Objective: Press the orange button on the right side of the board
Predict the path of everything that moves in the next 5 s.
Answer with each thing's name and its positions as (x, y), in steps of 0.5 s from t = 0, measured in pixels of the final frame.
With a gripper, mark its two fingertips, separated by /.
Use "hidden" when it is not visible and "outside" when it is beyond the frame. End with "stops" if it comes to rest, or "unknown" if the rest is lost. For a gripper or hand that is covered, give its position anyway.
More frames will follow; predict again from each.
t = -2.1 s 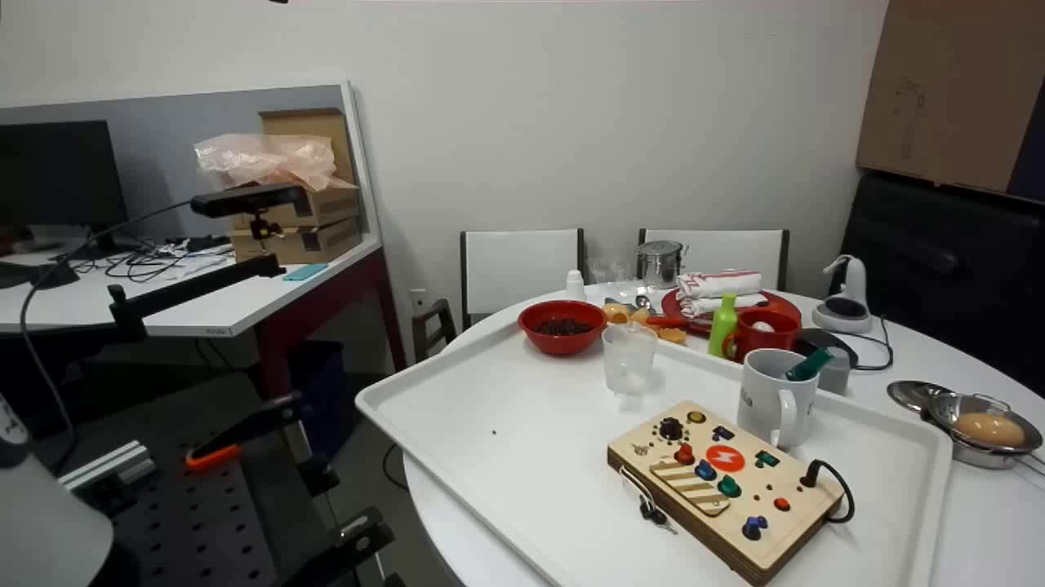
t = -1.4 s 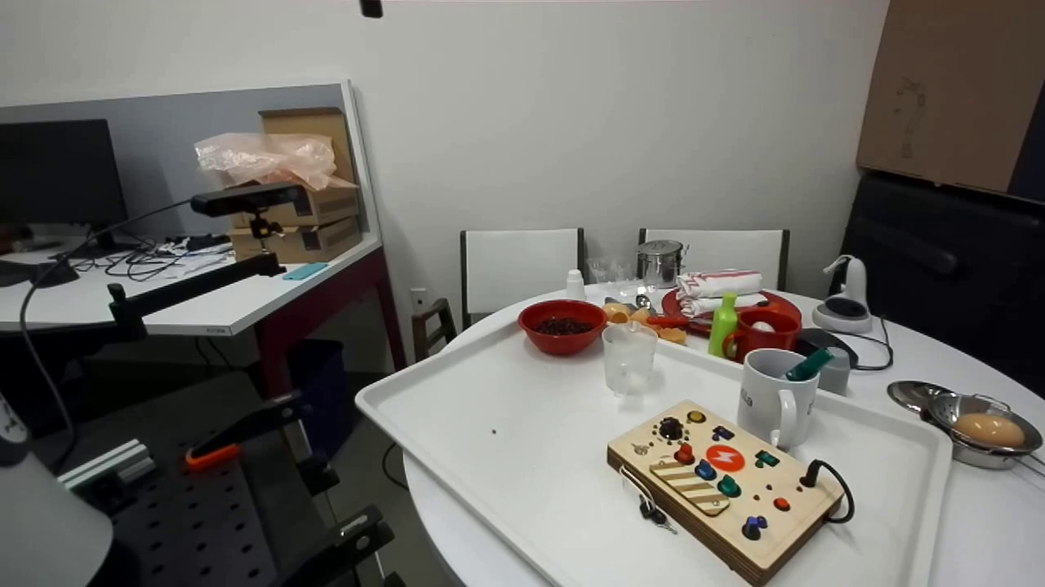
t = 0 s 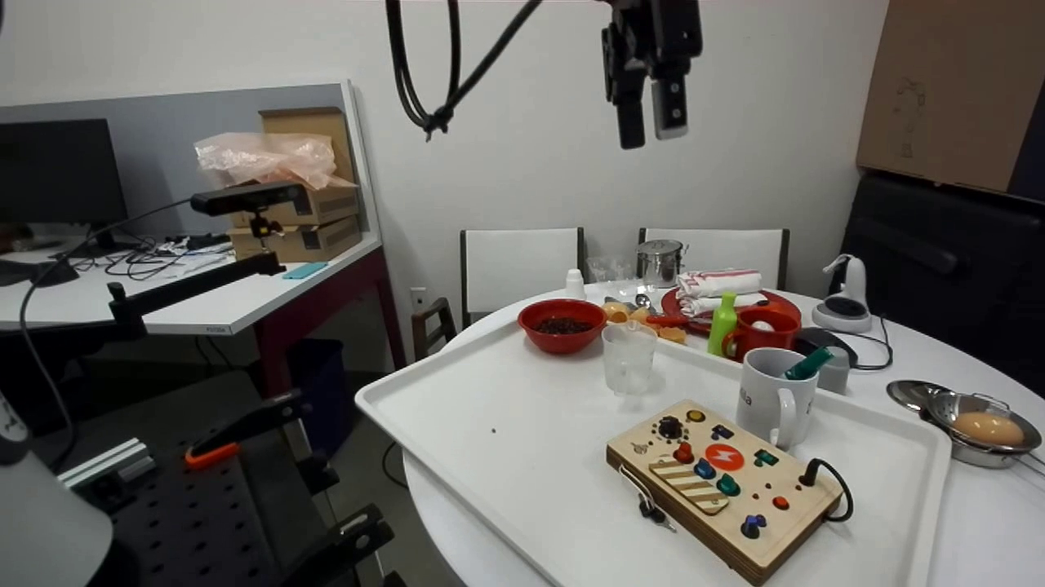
gripper: (675, 139)/(637, 150) (678, 267)/(652, 247) (671, 269)/(645, 249) (723, 310)/(680, 276) (739, 428)/(701, 376) (739, 450)/(725, 430) (770, 447)/(769, 446) (770, 454)/(769, 453) (766, 475)/(765, 474) (778, 483)/(777, 482) (793, 493)/(792, 492)

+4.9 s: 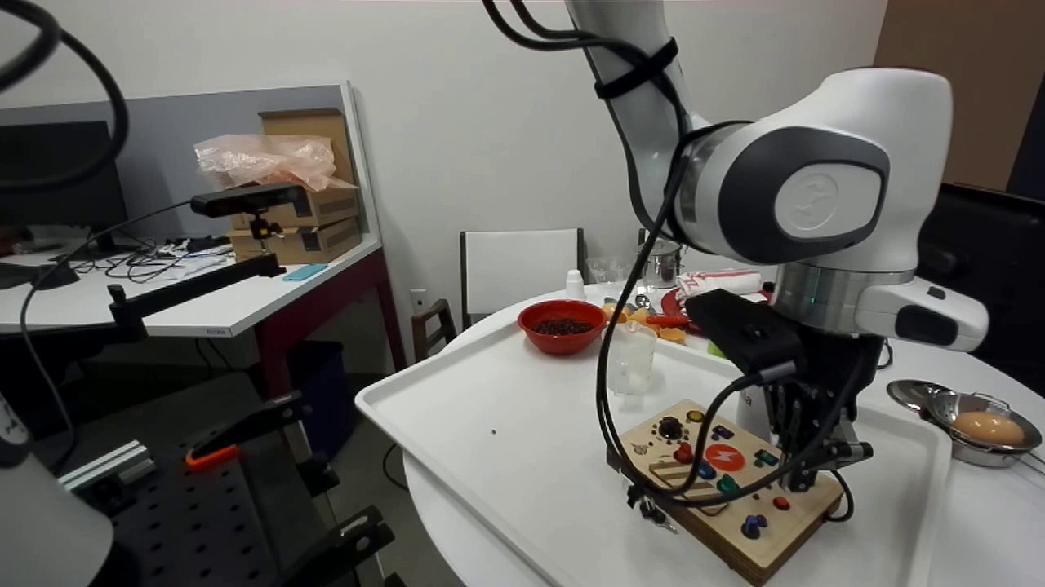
gripper: (792, 492)/(791, 490) (801, 500)/(800, 498) (806, 501)/(805, 500) (813, 498)/(811, 496) (795, 494)/(794, 492) (772, 492)/(771, 490) (771, 494)/(770, 493) (777, 491)/(776, 490) (778, 495)/(777, 494) (779, 505)/(778, 503) (784, 504)/(783, 503)

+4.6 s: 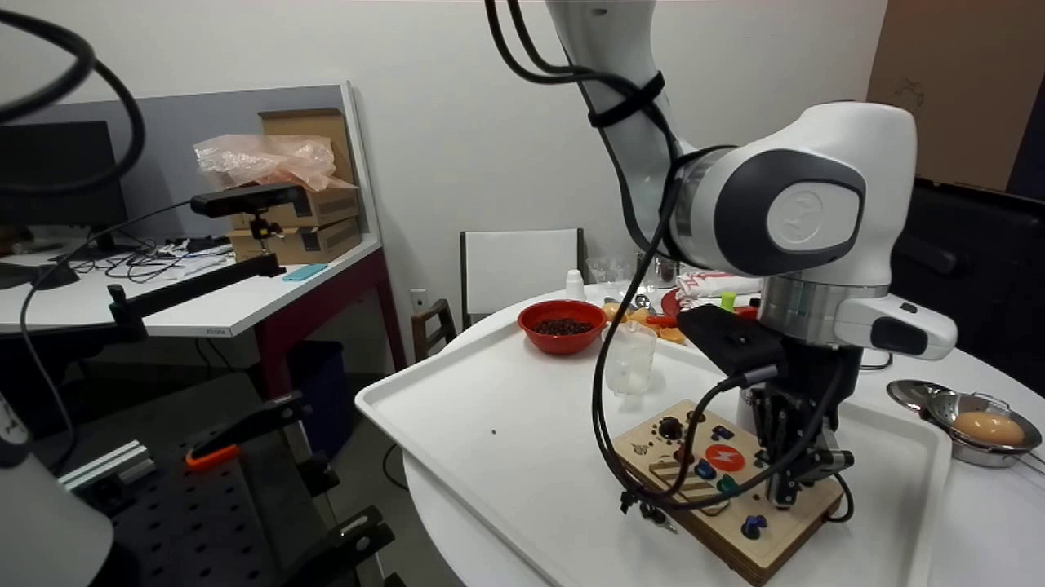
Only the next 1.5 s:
gripper: (780, 505)/(779, 503) (785, 504)/(783, 503) (791, 500)/(789, 499) (844, 411)/(842, 410)

